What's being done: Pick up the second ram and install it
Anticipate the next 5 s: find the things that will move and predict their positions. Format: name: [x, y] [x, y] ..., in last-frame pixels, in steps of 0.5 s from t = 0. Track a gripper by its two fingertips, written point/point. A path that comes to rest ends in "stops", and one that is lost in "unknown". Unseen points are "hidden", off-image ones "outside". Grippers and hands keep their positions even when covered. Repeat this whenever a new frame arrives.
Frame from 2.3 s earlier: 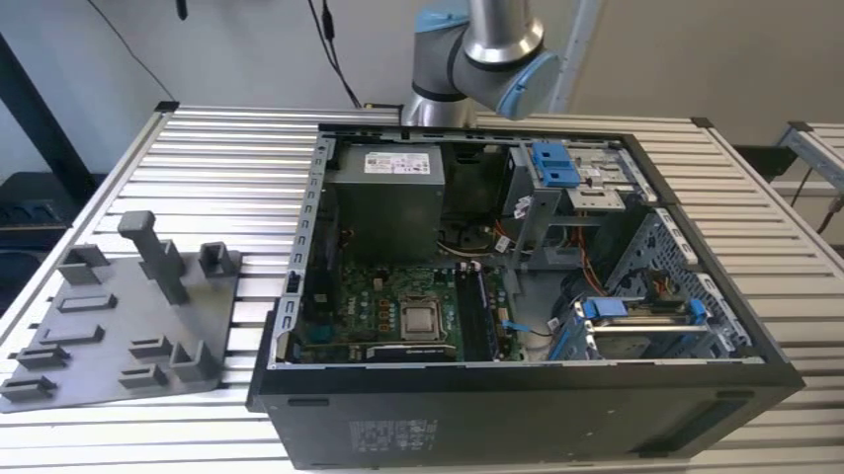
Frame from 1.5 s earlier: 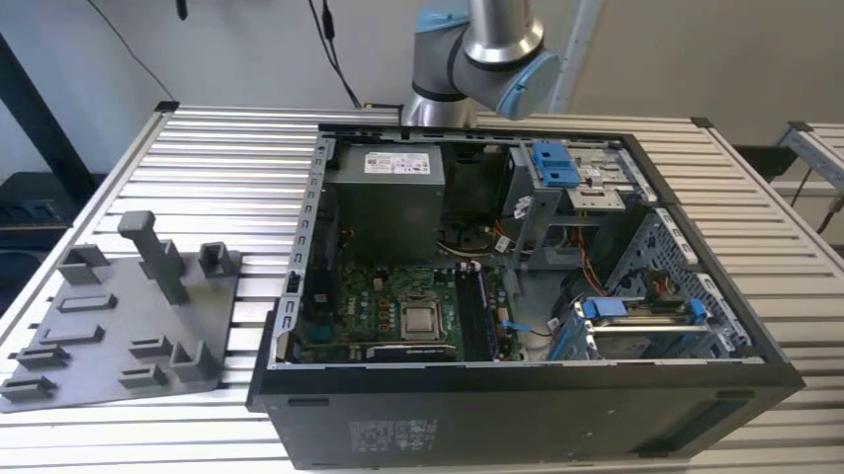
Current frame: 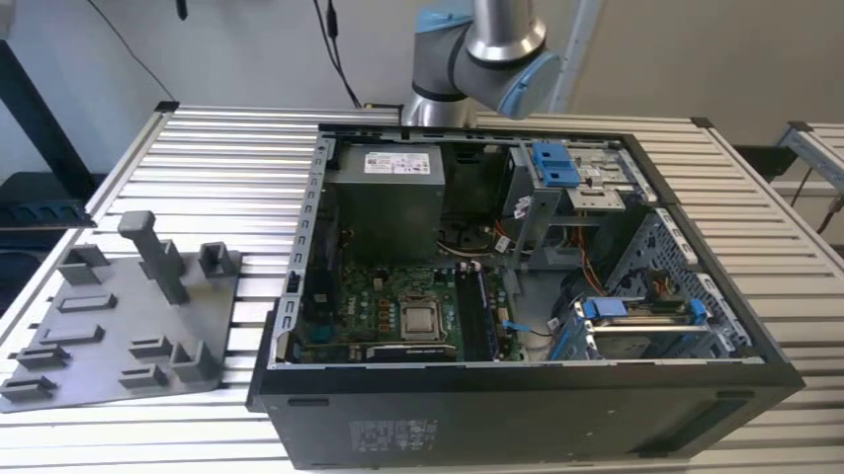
RAM stick: [0, 216] [7, 216] [23, 216] [40, 216] [55, 216] [72, 216] [92, 216] [109, 216] [128, 216] [148, 216] [168, 216]
gripper: outside outside [5, 226]/[2, 231] [21, 226]/[19, 230] [38, 225]/[35, 229] [55, 224]/[53, 228] [73, 223]/[71, 227] [91, 222]/[89, 226] [110, 221]/[108, 225] [131, 220]/[129, 224] [150, 219]/[149, 223]

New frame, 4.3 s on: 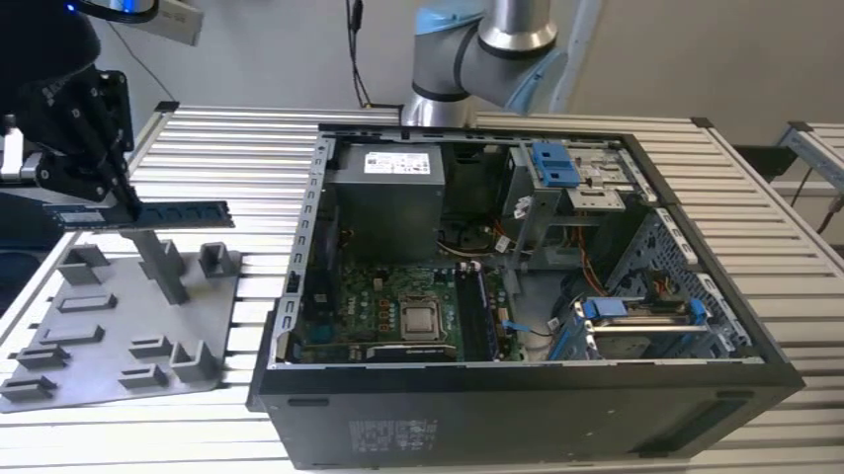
RAM stick: [140, 216] [160, 216] [181, 216] [201, 216] [221, 216] [241, 216] [260, 216] [279, 216] [298, 216] [322, 216] [347, 216]
gripper: [123, 220]/[121, 224] [142, 219]/[140, 223] [163, 218]/[162, 222] [185, 217]/[184, 221] [206, 216]/[205, 220] [226, 215]/[225, 219] [244, 213]/[244, 218] [263, 212]/[263, 217] [283, 211]/[283, 216] [307, 210]/[307, 214] [334, 209]/[334, 213]

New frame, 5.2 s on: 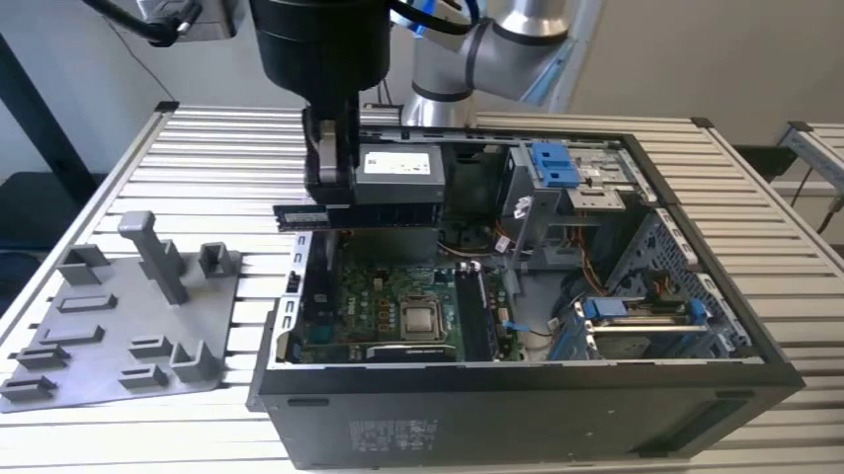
RAM stick: [357, 216] [382, 216] [407, 216] [424, 217] [440, 217] [456, 218] [472, 219] [486, 219] [500, 219] [514, 220] [525, 219]
gripper: [344, 208]/[344, 212] [371, 207]/[371, 211] [398, 205]/[398, 209] [412, 205]/[413, 209] [431, 204]/[431, 209] [448, 204]/[448, 208] [464, 204]/[465, 208] [482, 203]/[483, 207] [500, 203]/[501, 206] [517, 202]/[518, 206] [519, 202]/[520, 206]

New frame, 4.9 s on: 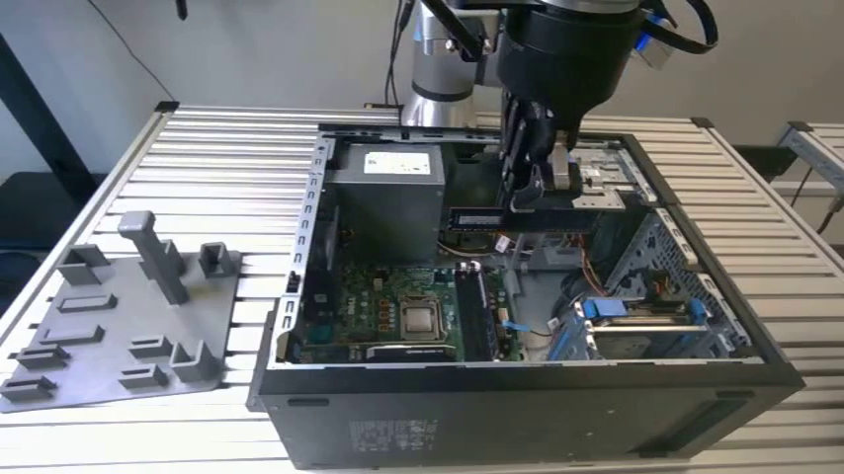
RAM stick: [525, 220] [524, 218] [524, 215] [523, 211] [519, 197] [515, 183] [510, 169] [505, 154] stops
gripper: [519, 202]/[520, 206] [519, 202]/[520, 206] [519, 201]/[520, 205] [516, 190]/[517, 194] [512, 174]/[513, 177] [507, 157]/[508, 161] [503, 141]/[503, 144] [498, 125]/[499, 128] stops

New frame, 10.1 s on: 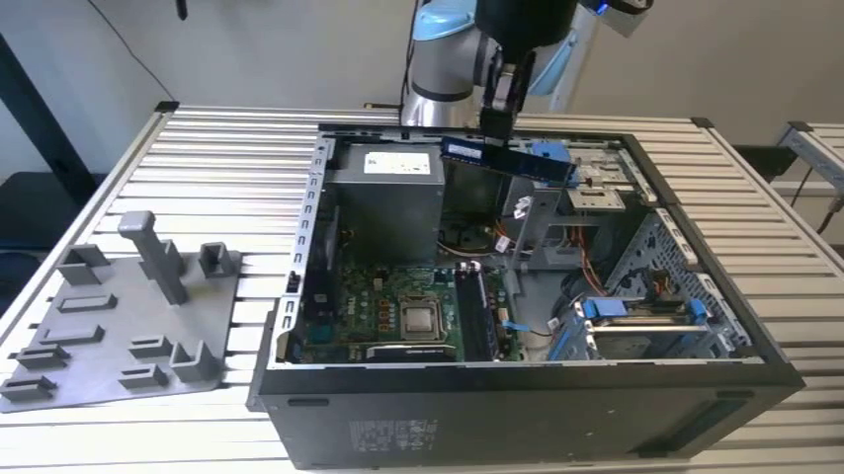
RAM stick: [508, 161] [508, 162] [508, 162] [508, 163] [507, 164] [506, 166] [506, 168] [505, 169] [504, 172] stops

